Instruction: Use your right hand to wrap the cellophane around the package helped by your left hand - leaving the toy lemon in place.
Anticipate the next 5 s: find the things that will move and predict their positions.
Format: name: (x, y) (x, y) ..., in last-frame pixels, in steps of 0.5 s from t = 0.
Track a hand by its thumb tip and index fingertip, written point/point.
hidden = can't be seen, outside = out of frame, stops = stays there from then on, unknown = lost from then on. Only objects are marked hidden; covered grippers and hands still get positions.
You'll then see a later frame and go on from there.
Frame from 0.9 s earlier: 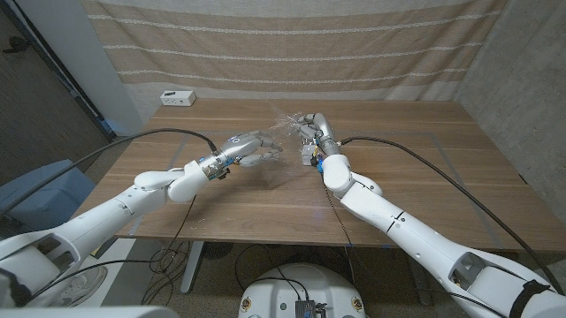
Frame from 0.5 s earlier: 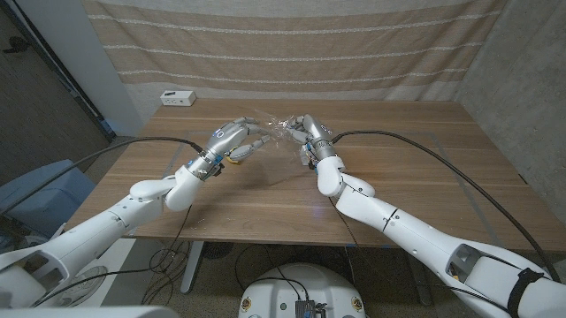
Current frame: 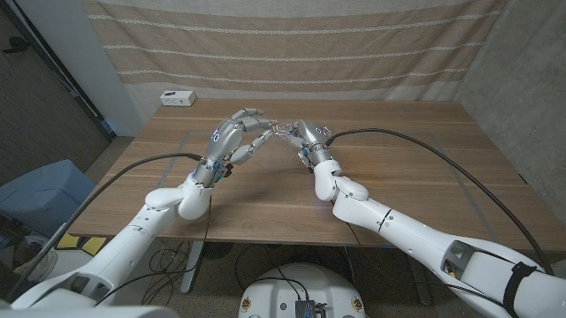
clear cellophane sheet: (284, 147) (286, 147) (294, 140) (299, 138) (296, 137) (299, 139) (301, 140) (307, 140) stops
small white package: (310, 155) (310, 155) (310, 155) (310, 155) (310, 155) (310, 155) (311, 155) (317, 156) stops
left robot hand: (274, 129)/(278, 122) (247, 105)/(255, 87) (241, 99)/(247, 78) (244, 100)/(250, 79) (248, 101)/(255, 81) (250, 101)/(258, 81) (251, 101)/(259, 82) (250, 103)/(258, 84) (248, 104)/(256, 85) (246, 105)/(254, 86) (241, 105)/(248, 86)
right robot hand: (284, 133)/(288, 127) (284, 135)/(288, 128) (284, 140)/(287, 130) (287, 148)/(291, 133) (294, 150)/(296, 134) (299, 151)/(299, 135) (300, 154)/(301, 136) (293, 152)/(299, 133) (293, 136)/(300, 119) (295, 117)/(303, 103) (318, 101)/(327, 89)

